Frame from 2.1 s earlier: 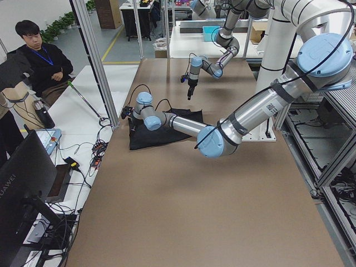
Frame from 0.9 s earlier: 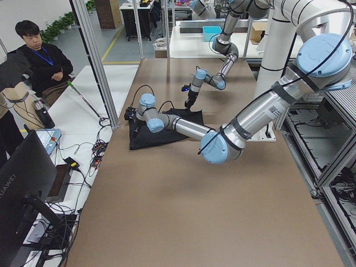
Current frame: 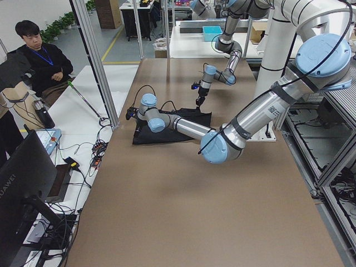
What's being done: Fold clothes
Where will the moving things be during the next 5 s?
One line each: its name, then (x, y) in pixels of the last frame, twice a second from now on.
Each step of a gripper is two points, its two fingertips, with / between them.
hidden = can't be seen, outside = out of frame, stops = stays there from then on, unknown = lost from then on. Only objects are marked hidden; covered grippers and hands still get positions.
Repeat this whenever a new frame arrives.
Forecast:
left gripper: (135, 137)/(136, 136) (135, 137)/(136, 136) (138, 138)/(140, 136) (143, 140)/(145, 137) (144, 141)/(146, 138) stops
right gripper: (196, 110)/(198, 109) (197, 108)/(198, 108) (196, 108)/(198, 108) (196, 109)/(198, 109) (197, 114)/(200, 113) (198, 119)/(201, 118) (202, 115)/(205, 114) (202, 109)/(205, 108) (200, 110)/(203, 108) (198, 113)/(200, 112) (197, 114)/(200, 113)

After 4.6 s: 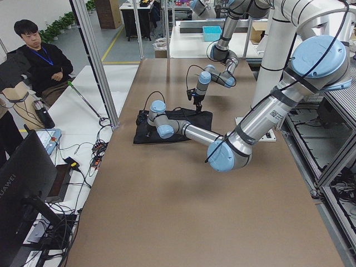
right gripper: (197, 114)/(200, 112) (197, 114)/(200, 113) (198, 114)/(200, 113) (198, 113)/(200, 113) (199, 113)/(202, 111) (200, 112)/(203, 110) (197, 112)/(200, 110) (191, 112)/(194, 110) (184, 111)/(187, 109) (178, 108)/(182, 106) (175, 106)/(178, 105)

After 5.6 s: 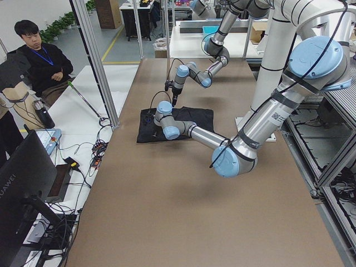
left gripper: (153, 141)/(155, 139) (162, 141)/(164, 139) (171, 141)/(172, 140) (180, 142)/(181, 141) (179, 144)/(181, 143) (178, 146)/(180, 145) (180, 147)/(182, 146) (189, 148)/(191, 146) (203, 150)/(204, 147) (207, 151)/(208, 149) (207, 153)/(208, 150)

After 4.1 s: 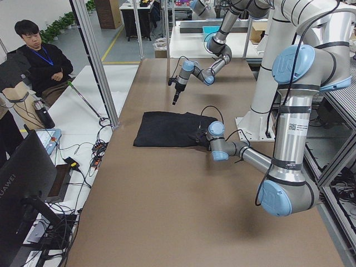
left gripper: (207, 150)/(208, 147) (207, 152)/(208, 149) (207, 153)/(208, 151) (207, 153)/(208, 152) (210, 149)/(212, 148) (214, 145)/(215, 144) (214, 145)/(215, 144) (213, 146)/(214, 145) (216, 144)/(217, 143) (220, 142)/(221, 140) (219, 142)/(220, 140)

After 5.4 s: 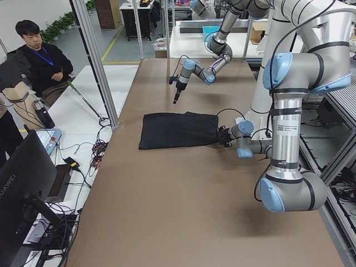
right gripper: (173, 103)/(175, 103) (180, 105)/(181, 105) (186, 106)/(188, 107) (193, 109)/(195, 110) (198, 113)/(200, 114) (200, 114)/(202, 115) (201, 115)/(204, 116) (203, 115)/(205, 115) (204, 115)/(206, 115) (204, 114)/(206, 114) (207, 111)/(208, 112)

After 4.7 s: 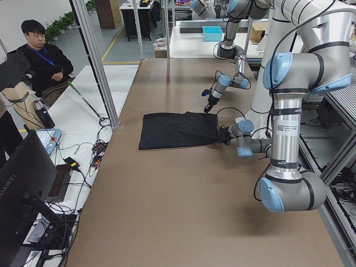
black garment: (179, 131) (181, 129) (184, 126) (185, 125) (178, 125) (174, 125) (172, 126) stops
left gripper: (217, 141)/(219, 140) (217, 135)/(219, 133) (217, 128)/(219, 127) (214, 122)/(215, 121) (189, 116)/(191, 115) (176, 118)/(178, 117) (167, 123)/(168, 122) (157, 127)/(159, 127) stops
right gripper: (205, 113)/(206, 114) (208, 109)/(210, 110) (212, 104)/(214, 105) (213, 101)/(214, 101) (196, 100)/(198, 100) (185, 100)/(186, 101) (175, 102)/(176, 102) (165, 103)/(166, 103) (161, 103)/(163, 104) (159, 103)/(161, 104) (157, 103)/(159, 104)

